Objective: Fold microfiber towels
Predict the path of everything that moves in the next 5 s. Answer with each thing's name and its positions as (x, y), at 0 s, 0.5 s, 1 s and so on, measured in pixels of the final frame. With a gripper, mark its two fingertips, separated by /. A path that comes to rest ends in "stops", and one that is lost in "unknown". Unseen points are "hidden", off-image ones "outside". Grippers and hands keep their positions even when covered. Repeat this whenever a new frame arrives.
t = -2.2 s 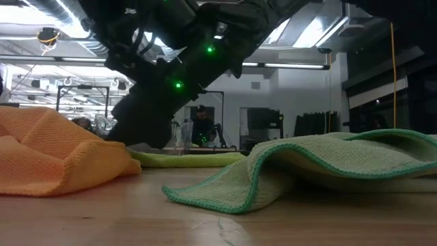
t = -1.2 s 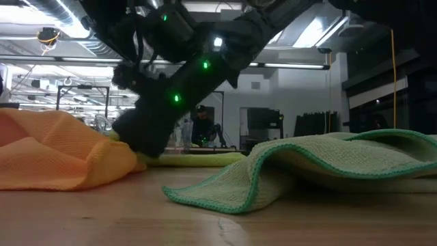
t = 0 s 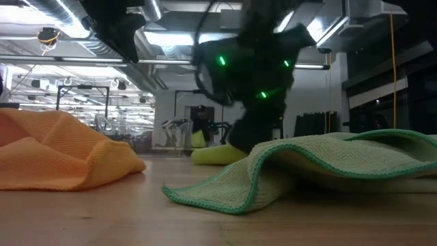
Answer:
yellow-green towel: (236, 154) (259, 156) (266, 153) (268, 153) (268, 154) (268, 154) (268, 154) (267, 154) (264, 154) (254, 145) (228, 115)
pale green towel with green trim: (324, 169) (324, 168) (324, 167) (324, 167) (324, 167) (324, 167) (324, 167) (324, 167) (322, 165) (315, 156) (303, 143)
robot's right gripper: (259, 134)/(259, 134) (286, 135)/(286, 135) (291, 138)/(293, 130) (295, 124)/(297, 113) (308, 86)/(305, 85) (254, 113)/(253, 112) (265, 151)/(266, 143) (270, 176)/(269, 163) (261, 167)/(262, 164) (249, 152)/(249, 152) (229, 107)/(229, 107)

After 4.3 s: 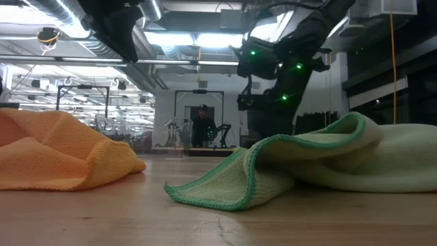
yellow-green towel: (263, 154) (237, 125) (210, 96) (203, 16) (195, 15) (172, 73) (160, 123) (163, 148) stops
pale green towel with green trim: (319, 161) (307, 147) (295, 134) (236, 154) stops
robot's left gripper: (131, 61)/(135, 62) (130, 61)/(135, 62) (130, 61)/(135, 62) (150, 55)/(156, 55) (149, 53)/(154, 51) (106, 53)/(112, 54) (105, 54)/(111, 54) (105, 54)/(111, 55) (107, 54)/(113, 54) stops
robot's right gripper: (259, 164)/(260, 163) (236, 120)/(236, 120) (212, 73)/(212, 73) outside outside (174, 46)/(174, 46) (160, 102)/(162, 101) (162, 60)/(169, 58) (250, 46)/(254, 46) (315, 98)/(315, 99) (330, 152)/(327, 146)

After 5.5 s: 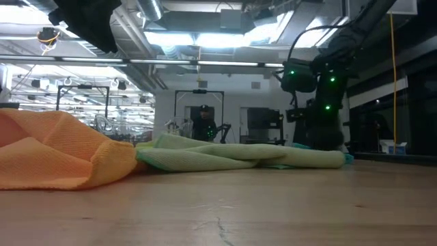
teal towel: (320, 154) (313, 153) (247, 117) (199, 61) (169, 89) (165, 114) (170, 130) stops
robot's left gripper: (110, 52)/(116, 52) (109, 52)/(116, 53) (109, 52)/(116, 53) (109, 52)/(116, 53) (109, 52)/(115, 53) (109, 52)/(115, 53) (109, 53)/(115, 53) (109, 53)/(115, 53) (115, 52)/(122, 51) (115, 70)/(123, 71) (106, 99)/(113, 102)
robot's right gripper: (315, 169)/(313, 161) (307, 168)/(307, 168) (254, 118)/(254, 118) (208, 34)/(209, 35) (173, 78)/(173, 78) (168, 99)/(171, 98) (167, 114)/(169, 114) (188, 68)/(191, 66) (256, 86)/(259, 86) (318, 105)/(317, 108) (318, 114)/(317, 117)

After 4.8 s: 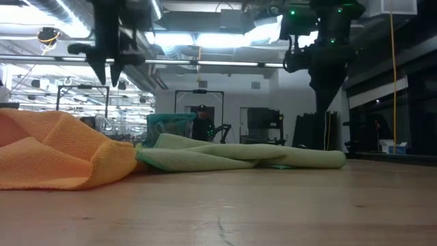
pale green towel with green trim: (236, 155) (236, 155) (236, 155) (236, 155) (236, 155) (236, 155) (236, 155) (236, 155) (236, 155) (241, 155) (246, 155)
teal towel: (171, 131) (178, 131) (195, 132) (225, 134) (230, 135) (230, 135) (230, 135) (230, 135) (229, 135) (225, 135) (221, 135)
clear plastic bin: (163, 136) (167, 136) (180, 136) (204, 137) (208, 137) stops
robot's left gripper: (106, 85)/(114, 87) (92, 109)/(99, 115) (113, 124)/(119, 127) (147, 122)/(152, 122) (175, 80)/(178, 78) (174, 73)/(175, 71) (152, 76)/(153, 73) (152, 78)/(154, 76) (157, 78)/(158, 76) stops
robot's right gripper: (321, 114)/(320, 117) (317, 114)/(314, 116) (319, 116)/(316, 118) (338, 138)/(334, 133) (291, 97)/(299, 88) (249, 95)/(248, 90) (235, 116)/(233, 111) (248, 109)/(256, 109) (244, 119)/(252, 122) (239, 118)/(247, 121) (242, 125)/(246, 127)

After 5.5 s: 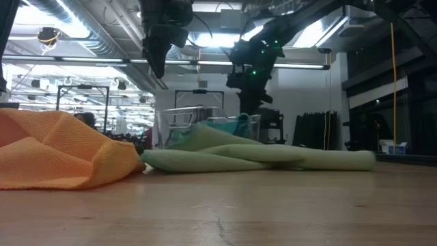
teal towel: (217, 135) (219, 138) (220, 140) (220, 141) (220, 143) (220, 143) (220, 143) (220, 143) (213, 143) stops
clear plastic bin: (208, 135) (209, 135) (210, 135) (210, 135) (210, 135) (210, 135) (210, 135) (210, 135) (200, 137) (194, 137) (195, 138)
robot's left gripper: (160, 78)/(161, 77) (160, 78)/(162, 77) (160, 78)/(161, 77) (154, 79)/(156, 77) (156, 79)/(157, 77) (156, 79)/(158, 77) (141, 94)/(143, 93) (92, 102)/(92, 98) (106, 60)/(107, 55) (106, 46)/(107, 43) (107, 40)/(108, 36)
robot's right gripper: (241, 121)/(242, 121) (241, 120)/(248, 121) (227, 111)/(229, 114) (234, 131)/(240, 130) (229, 137)/(234, 137) (269, 92)/(272, 94) (332, 112)/(331, 112) (268, 129)/(271, 131) (205, 136)/(212, 136) (177, 140)/(185, 140) (176, 137)/(183, 139)

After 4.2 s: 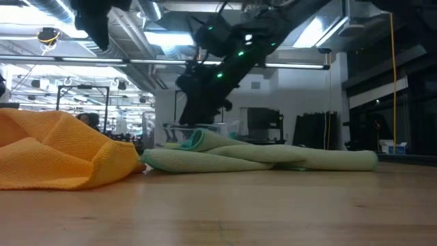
yellow-green towel: (188, 149) (191, 149) (195, 149) (198, 149) (198, 149) (198, 149) (198, 149) hidden hidden hidden hidden
robot's left gripper: (105, 49)/(106, 45) (109, 44)/(111, 41) (103, 41)/(104, 37) (119, 72)/(120, 68) (142, 62)/(143, 58) (142, 61)/(142, 58) (144, 61)/(144, 58) stops
robot's right gripper: (182, 125)/(189, 125) (177, 140)/(185, 139) (183, 119)/(188, 121) (268, 103)/(266, 102) (248, 121)/(248, 116) (195, 107)/(193, 107) (172, 124)/(172, 119) (161, 111)/(163, 110) (162, 112)/(161, 108) (164, 157)/(165, 139) (142, 164)/(153, 141)

